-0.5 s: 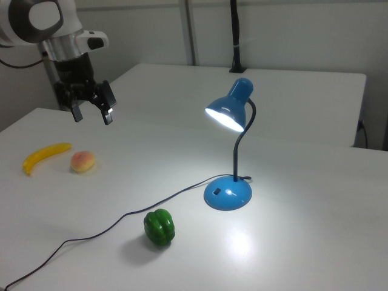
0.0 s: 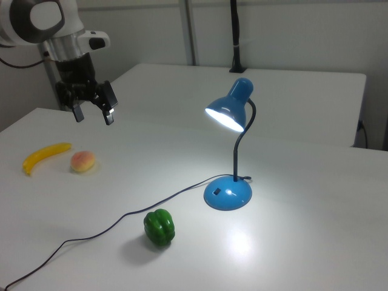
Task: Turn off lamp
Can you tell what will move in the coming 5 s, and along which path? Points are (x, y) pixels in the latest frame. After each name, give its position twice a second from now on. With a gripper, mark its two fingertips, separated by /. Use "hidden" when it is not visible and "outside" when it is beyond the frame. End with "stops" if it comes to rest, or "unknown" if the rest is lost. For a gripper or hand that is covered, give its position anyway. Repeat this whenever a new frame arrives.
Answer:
gripper: (122, 123)/(95, 121) (118, 127)/(95, 125) (108, 129)/(107, 129) (110, 132)/(110, 132) (140, 150)/(139, 150) (170, 177)/(170, 176) (195, 195)/(194, 195) (215, 199)/(215, 199) (224, 194)/(224, 193) (228, 191)/(228, 190) (228, 192)/(228, 192)

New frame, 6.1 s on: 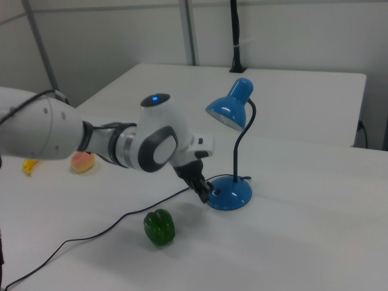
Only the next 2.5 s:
gripper: (218, 201)/(218, 201) (175, 173)/(175, 172) (134, 149)/(134, 149) (111, 135)/(110, 135) (123, 126)/(104, 123) (127, 119)/(101, 115)

